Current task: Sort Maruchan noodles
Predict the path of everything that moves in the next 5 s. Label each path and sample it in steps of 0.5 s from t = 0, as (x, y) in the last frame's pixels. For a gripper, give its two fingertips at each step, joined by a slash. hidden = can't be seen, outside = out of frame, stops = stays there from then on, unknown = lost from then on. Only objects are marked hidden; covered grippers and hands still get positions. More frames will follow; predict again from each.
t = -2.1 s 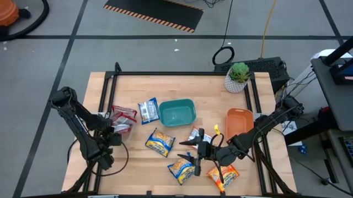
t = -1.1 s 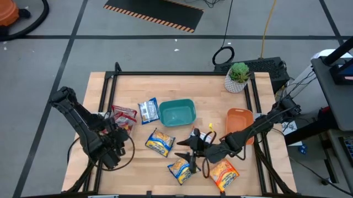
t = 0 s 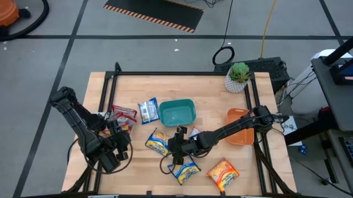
blue and yellow noodle packet: (160, 142) (160, 142) (160, 142) (160, 142) (159, 142) (157, 142) (157, 141) (159, 141) (161, 139) (163, 135) (164, 135)
robot's left gripper: (128, 131)/(131, 140) (130, 132)/(132, 141) (131, 131)/(133, 140) (131, 131)/(133, 139) (133, 130)/(135, 139) (133, 131)/(135, 140) (133, 131)/(135, 140) (134, 132)/(136, 141) (147, 148)/(146, 158) (152, 141)/(154, 150) (154, 138)/(156, 147)
robot's right gripper: (169, 148)/(170, 140) (174, 145)/(175, 138) (177, 144)/(178, 137) (175, 143)/(176, 136) (171, 144)/(172, 137) (169, 146)/(169, 139) (168, 146)/(168, 144) (167, 144)/(167, 144) (168, 138)/(168, 138) (168, 135)/(168, 135) (168, 135)/(168, 135)

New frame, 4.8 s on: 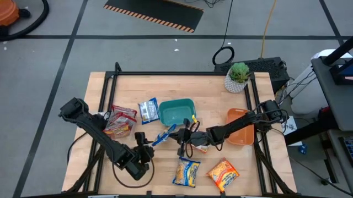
blue and yellow noodle packet: (164, 135) (165, 134) (165, 136) (166, 141) (167, 153) (168, 155) (168, 153) (163, 143) (160, 137) stops
robot's left gripper: (153, 141)/(154, 150) (156, 133)/(159, 141) (157, 136)/(158, 140) (156, 141)/(157, 145) (159, 154)/(159, 158) (159, 151)/(159, 155) (159, 148)/(159, 153) (158, 144)/(158, 148) (152, 140)/(153, 144) (150, 137)/(151, 141) (150, 138)/(151, 141)
robot's right gripper: (168, 135)/(168, 135) (168, 135)/(168, 135) (167, 136)/(167, 136) (176, 144)/(176, 137) (177, 154)/(177, 142) (174, 158)/(173, 146) (173, 157)/(174, 144) (173, 152)/(175, 139) (171, 148)/(175, 137) (166, 157)/(170, 148) (160, 156)/(164, 148)

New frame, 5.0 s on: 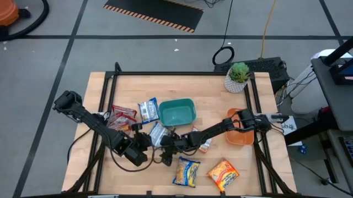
blue and yellow noodle packet: (161, 135) (159, 135) (162, 140) (169, 145) (168, 145) (164, 145) stops
robot's right gripper: (160, 156)/(164, 148) (162, 148)/(163, 147) (167, 151)/(167, 151) (185, 146)/(186, 145) (180, 151)/(183, 143) (177, 155)/(178, 147) (175, 146)/(175, 146) (176, 148)/(176, 148) (173, 151)/(174, 146) (174, 152)/(176, 143) (175, 148)/(176, 141)

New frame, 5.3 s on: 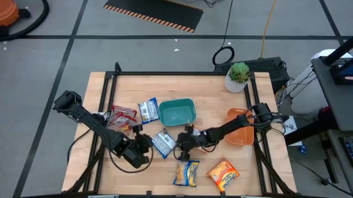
blue and yellow noodle packet: (164, 143) (162, 144) (168, 152) (169, 156) (169, 160) (170, 164) (172, 162) (172, 157) (168, 147) stops
robot's left gripper: (152, 139)/(153, 143) (153, 137)/(153, 141) (155, 146)/(155, 153) (159, 146)/(158, 159) (164, 150)/(161, 162) (162, 157)/(158, 165) (162, 158)/(160, 161) (161, 155)/(160, 158) (160, 152)/(159, 155) (159, 145)/(158, 148) (158, 144)/(157, 147)
robot's right gripper: (175, 146)/(176, 142) (171, 144)/(171, 144) (172, 149)/(172, 149) (171, 155)/(171, 155) (172, 159)/(172, 159) (172, 159)/(172, 159) (172, 159)/(172, 159) (176, 153)/(176, 147) (177, 154)/(179, 147) (181, 156)/(183, 150) (180, 153)/(182, 145)

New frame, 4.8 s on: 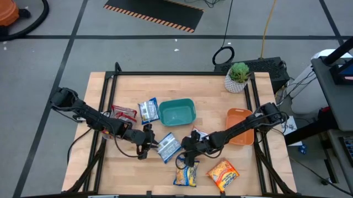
blue and yellow noodle packet: (168, 147) (164, 150) (163, 151) (162, 151) (159, 152) (165, 150) (181, 139) (191, 129) (204, 115) (214, 111) (223, 110)
robot's left gripper: (158, 144)/(157, 147) (156, 144)/(155, 147) (154, 144)/(153, 146) (153, 145)/(153, 148) (152, 145)/(152, 148) (153, 144)/(152, 146) (153, 143)/(153, 146) (152, 147)/(151, 149) (152, 146)/(152, 149) (159, 130)/(159, 132) (159, 122)/(159, 125)
robot's right gripper: (181, 153)/(183, 147) (176, 154)/(177, 145) (173, 150)/(174, 141) (173, 151)/(173, 142) (169, 147)/(169, 145) (170, 145)/(170, 145) (185, 138)/(185, 138) (197, 126)/(197, 126) (210, 111)/(210, 111) (218, 104)/(218, 104) (223, 100)/(223, 100)

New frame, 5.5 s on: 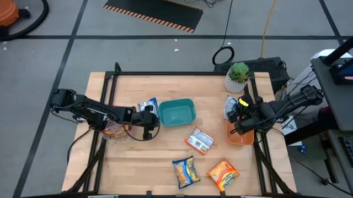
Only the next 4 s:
blue and yellow noodle packet: (232, 109) (234, 109) (235, 116) (236, 121) (236, 126) (237, 128) stops
robot's left gripper: (159, 123)/(159, 126) (158, 123)/(158, 126) (156, 123)/(156, 126) (155, 127)/(155, 129) (157, 126)/(157, 129) (160, 125)/(160, 128) (156, 120)/(156, 123) (142, 116)/(144, 123) (147, 115)/(147, 122)
robot's right gripper: (236, 103)/(236, 103) (236, 99)/(236, 99) (238, 107)/(238, 107) (241, 114)/(241, 114) (234, 119)/(236, 118) (225, 121)/(229, 118) (211, 115)/(214, 111) (201, 117)/(204, 113) (198, 121)/(201, 117)

